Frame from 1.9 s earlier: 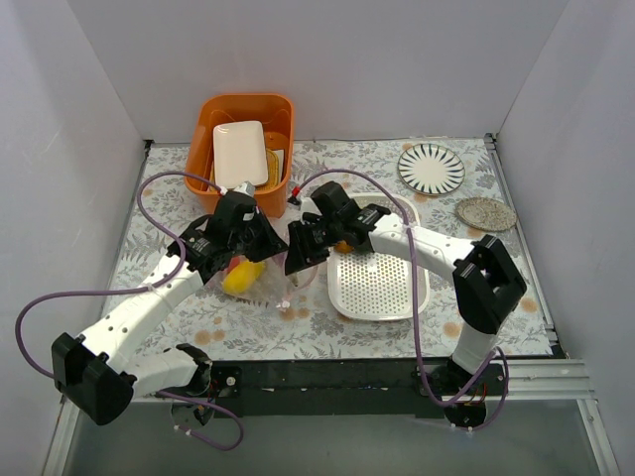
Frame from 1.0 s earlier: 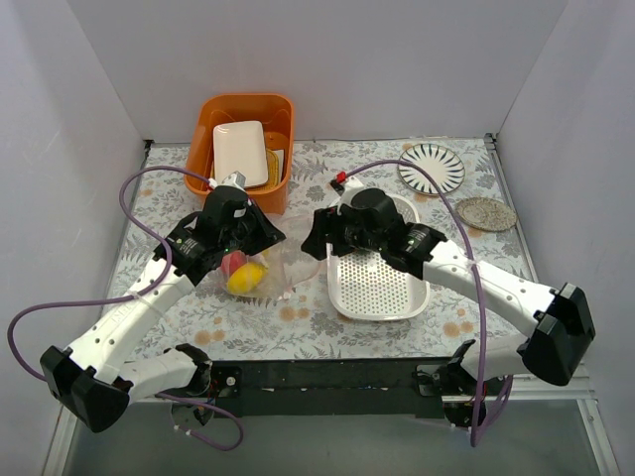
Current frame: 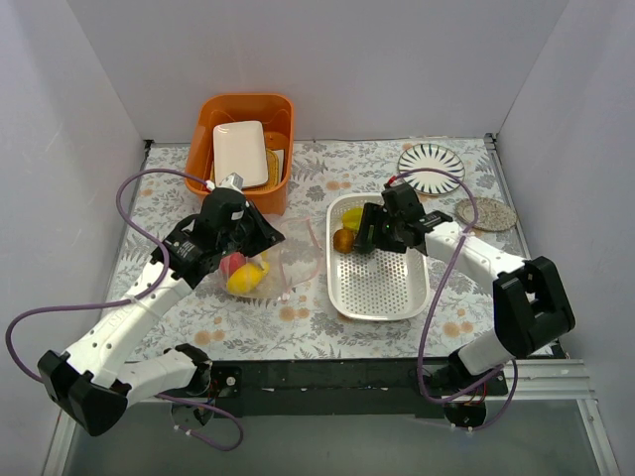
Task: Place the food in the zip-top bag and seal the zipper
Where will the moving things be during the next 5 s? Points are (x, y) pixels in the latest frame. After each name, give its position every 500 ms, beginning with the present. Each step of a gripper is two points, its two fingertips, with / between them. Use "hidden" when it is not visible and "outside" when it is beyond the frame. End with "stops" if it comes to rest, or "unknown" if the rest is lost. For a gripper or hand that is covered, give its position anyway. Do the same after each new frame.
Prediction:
dark green avocado: (364, 242) (364, 242) (366, 242) (370, 241) (370, 241) (371, 241) (372, 246) (373, 252) (349, 249) (317, 259) (305, 264)
robot's right gripper: (355, 242)/(380, 247) (354, 233)/(378, 238) (359, 239)/(380, 242) (363, 253)/(385, 254) (358, 237)/(387, 238) (364, 242)/(382, 243) (368, 254)/(386, 254) (367, 254)/(383, 255) (348, 248)/(362, 247) (314, 274)/(328, 268) (297, 267)/(311, 261)

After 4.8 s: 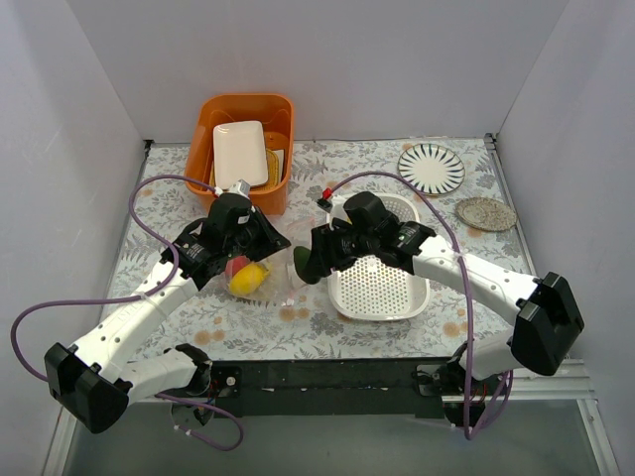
dark green avocado: (307, 265) (302, 262) (271, 275) stops
robot's right gripper: (304, 272)/(317, 266) (294, 257)/(310, 250) (300, 247)/(322, 238) (339, 236)/(368, 234) (365, 234)/(396, 234) (381, 220)/(403, 219) (379, 221)/(401, 220) (376, 216)/(398, 214) (380, 221)/(402, 219) stops

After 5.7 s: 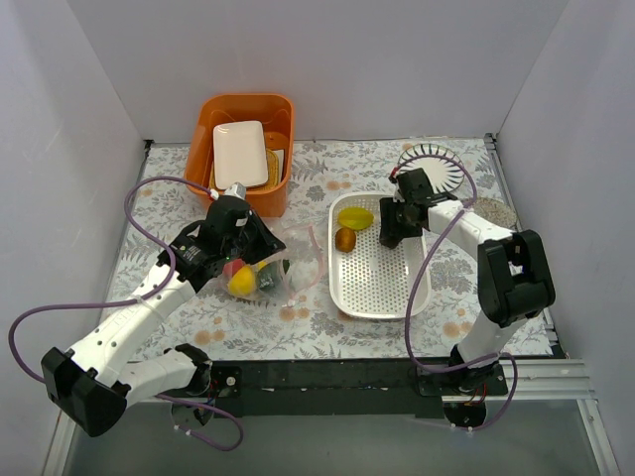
small dark purple fruit: (390, 238) (381, 247) (369, 248) (349, 257) (320, 264) (301, 262) (296, 267) (294, 275) stops
robot's right gripper: (382, 237)/(399, 236) (372, 245)/(389, 244) (361, 246)/(379, 244) (343, 256)/(360, 255) (313, 254)/(329, 251) (294, 265)/(310, 261) (288, 256)/(312, 250) (334, 237)/(363, 235) (356, 243)/(384, 244) (348, 231)/(371, 233) (341, 236)/(361, 239)

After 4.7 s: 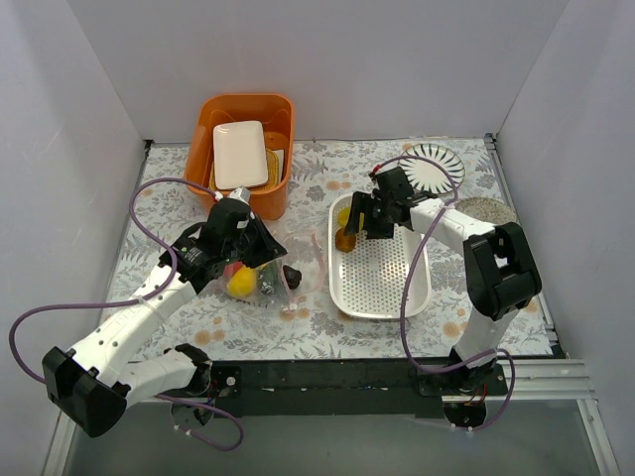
orange-brown round fruit: (345, 240) (346, 240) (355, 241) (364, 248) (370, 252) (371, 252) (372, 252) (367, 252) (352, 253) (336, 254) (309, 267)
robot's right gripper: (345, 233)/(366, 236) (340, 237)/(360, 240) (346, 240)/(361, 240) (358, 250)/(374, 250) (365, 252)/(387, 250) (367, 248)/(385, 246) (365, 249)/(382, 248) (367, 250)/(381, 249) (364, 249)/(379, 248) (337, 251)/(350, 250) (305, 267)/(318, 265)

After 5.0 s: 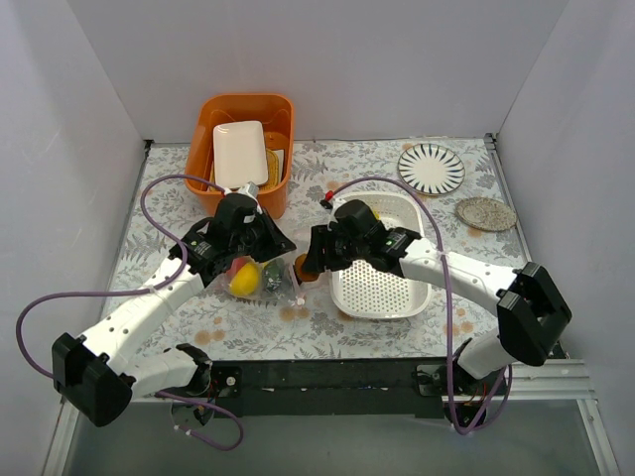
orange-brown round fruit: (307, 268) (290, 267) (275, 281) stops
yellow-green starfruit: (361, 218) (361, 218) hidden hidden (361, 218) (361, 218) (359, 219) (372, 234) (374, 240) stops
robot's right gripper: (303, 267)/(316, 265) (279, 261)/(304, 256) (298, 247)/(321, 244) (351, 233)/(380, 235) (362, 212)/(390, 217) (357, 213)/(384, 221) (355, 207)/(379, 217) (361, 224)/(384, 232) (362, 240)/(386, 242) (366, 231)/(393, 232) (362, 237)/(388, 239)

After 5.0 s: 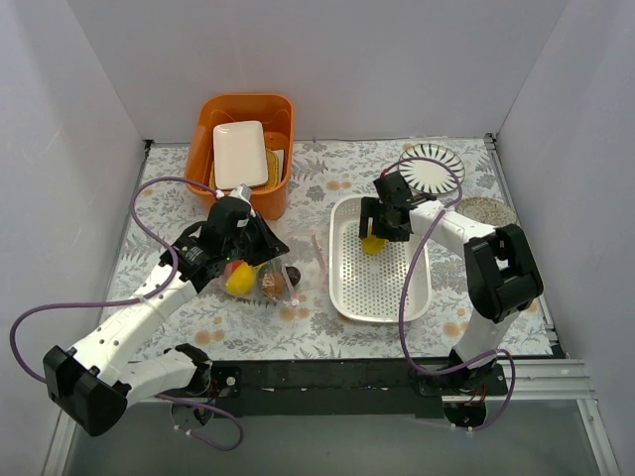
yellow-green starfruit: (373, 240) (373, 240) (374, 251) (374, 259) (375, 263) (375, 268) (374, 264) (351, 258) (323, 268) (300, 258) (282, 253)
robot's right gripper: (362, 237)/(388, 239) (361, 238)/(384, 239) (361, 248)/(382, 248) (357, 264)/(379, 263) (357, 264)/(382, 262) (362, 269)/(380, 268) (362, 265)/(381, 266) (346, 258)/(364, 258) (311, 277)/(328, 274) (292, 268)/(308, 264) (276, 250)/(293, 246)

